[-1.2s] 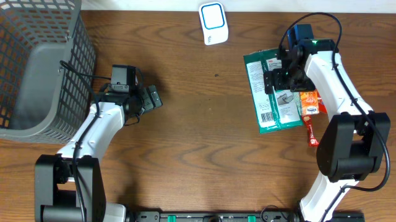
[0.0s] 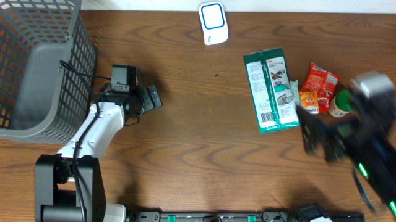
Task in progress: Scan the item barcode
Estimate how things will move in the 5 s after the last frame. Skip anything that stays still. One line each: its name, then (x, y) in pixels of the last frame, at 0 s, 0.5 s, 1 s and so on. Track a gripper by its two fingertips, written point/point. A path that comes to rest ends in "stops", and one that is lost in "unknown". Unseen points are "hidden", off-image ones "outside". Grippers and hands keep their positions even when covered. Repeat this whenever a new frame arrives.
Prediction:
robot's left gripper: (131, 109)/(157, 98) (131, 109)/(157, 98) (131, 109)/(157, 98) (131, 109)/(157, 98) (131, 109)/(157, 98) (131, 109)/(157, 98) (131, 109)/(157, 98) (117, 87)/(146, 76) (86, 130)/(122, 124) (87, 149)/(121, 144) (80, 117)/(115, 119)
robot's right gripper: (295, 103)/(342, 88) (333, 190)/(384, 174) (302, 128)/(346, 119) (296, 120)/(335, 116) (277, 127)/(310, 124) stops

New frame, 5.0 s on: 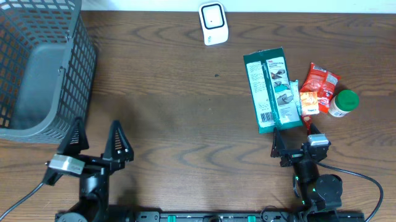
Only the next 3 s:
robot's left gripper: (80, 117)/(115, 119) (101, 118)/(131, 117) (108, 128)/(138, 124) stops

